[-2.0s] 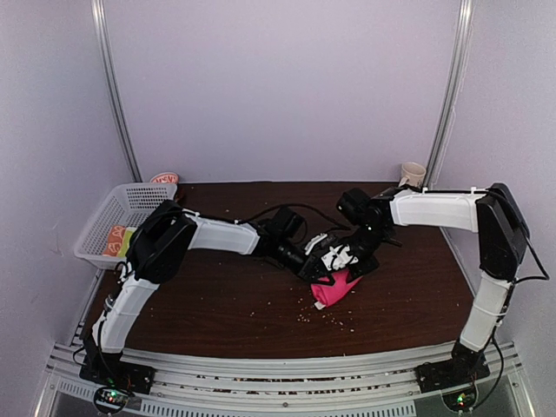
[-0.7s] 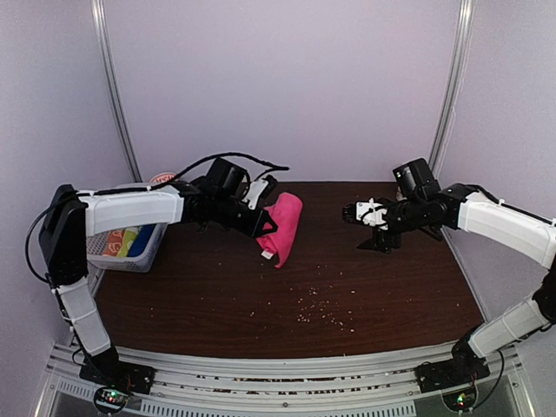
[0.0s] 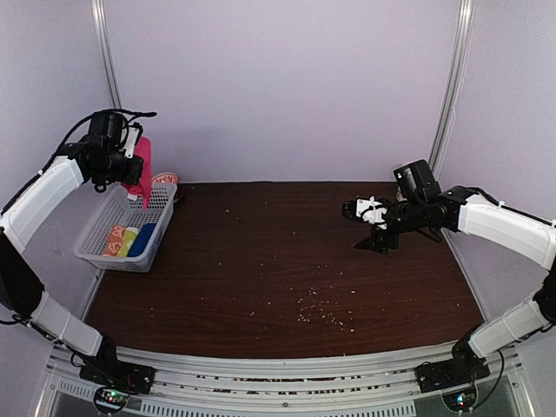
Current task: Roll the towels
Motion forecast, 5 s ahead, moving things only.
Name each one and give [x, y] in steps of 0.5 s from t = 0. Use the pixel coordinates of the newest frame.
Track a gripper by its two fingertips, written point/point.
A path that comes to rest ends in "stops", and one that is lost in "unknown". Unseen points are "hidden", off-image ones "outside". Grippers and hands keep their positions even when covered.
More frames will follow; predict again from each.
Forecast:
pink rolled towel: [139, 170] [127, 189] [141, 204] [154, 207] [158, 206] [160, 205] [161, 206] [161, 206] [158, 208] [155, 209] [154, 209]
robot's left gripper: [134, 171]/[136, 171] [126, 187]/[128, 188] [138, 197]/[140, 198] [152, 205]/[154, 206] [161, 209]/[163, 211] [161, 211]/[167, 214] [157, 207]/[172, 212] [158, 205]/[166, 207] [149, 215]/[153, 214] [147, 222]/[158, 216] [136, 207]/[150, 201]
robot's right gripper: [355, 246]/[357, 219] [353, 251]/[354, 225] [352, 253]/[353, 228] [352, 255]/[353, 229] [352, 256]/[352, 231] stops

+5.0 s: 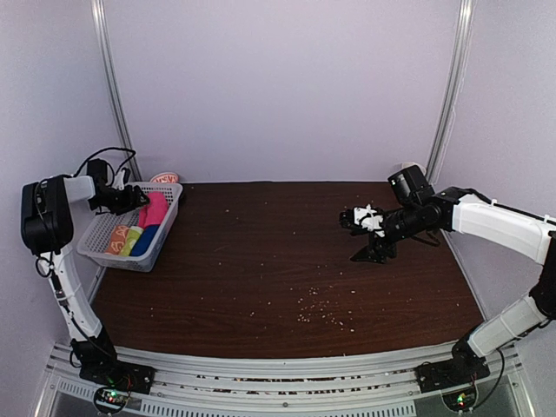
robot's left gripper: [136, 207]/[150, 201] [152, 196]/[168, 194] [149, 208]/[166, 208] [150, 216]/[168, 217] [160, 218]/[162, 218] [163, 216]/[165, 216] [166, 219]/[170, 217] [156, 217]/[168, 213] [147, 208]/[162, 203] [152, 202]/[159, 200] [156, 206]/[159, 205]
robot's right gripper: [352, 259]/[351, 234] [351, 259]/[351, 235] [351, 259]/[351, 235] [352, 260]/[351, 236] [352, 260]/[351, 237] [351, 263]/[350, 241] [351, 265]/[350, 242] stops

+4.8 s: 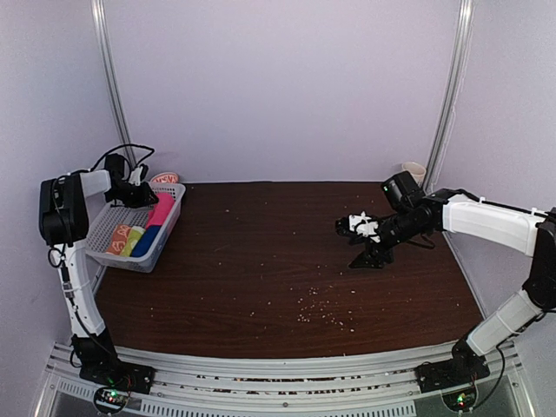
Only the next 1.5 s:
robot's left gripper: [155, 202]/[159, 201] [157, 210]/[159, 210] [146, 207]/[162, 206] [133, 176]/[158, 174]
robot's right gripper: [350, 266]/[349, 244] [349, 268]/[348, 247] [349, 271]/[347, 249] [353, 263]/[357, 230]

